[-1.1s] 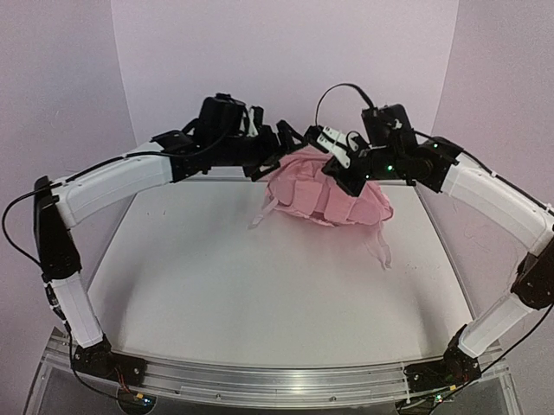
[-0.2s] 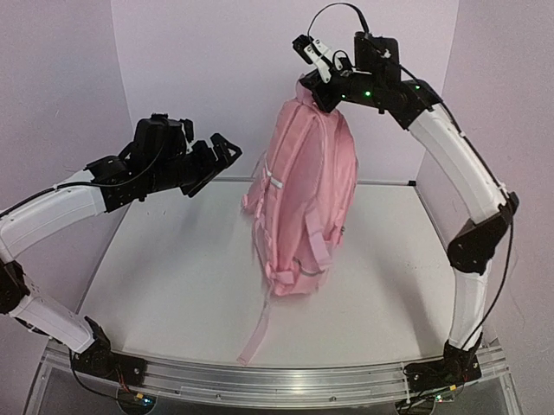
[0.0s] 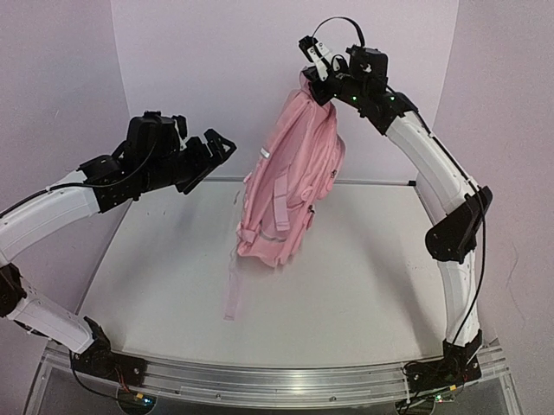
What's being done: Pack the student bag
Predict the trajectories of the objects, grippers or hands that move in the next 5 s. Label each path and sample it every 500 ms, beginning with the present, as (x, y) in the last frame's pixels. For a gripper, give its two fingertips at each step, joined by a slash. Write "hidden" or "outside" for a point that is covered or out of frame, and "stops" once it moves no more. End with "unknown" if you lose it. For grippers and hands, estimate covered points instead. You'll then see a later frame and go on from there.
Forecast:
pink backpack: (292, 175) (293, 164) (296, 165) (298, 161) (298, 193) (284, 217) (277, 232) (277, 234) (277, 234) (277, 245) (277, 254)
robot's left gripper: (206, 171)/(234, 147) (205, 190)/(231, 173) (268, 212)/(284, 203) (286, 211)/(302, 199) (207, 228)/(230, 214) (190, 242)/(220, 228) (176, 237)/(206, 219) (188, 222)/(215, 202) (219, 226)/(240, 209) (227, 243)/(247, 227) (212, 251)/(239, 233)
robot's right gripper: (308, 70)/(308, 70) (307, 74)/(307, 74) (284, 73)/(284, 73) (291, 87)/(291, 87) (307, 153)/(307, 153) (281, 227)/(281, 227) (276, 260)/(283, 244) (328, 187)/(345, 189) (329, 220)/(343, 231) (327, 257)/(339, 268) (329, 262)/(343, 271)

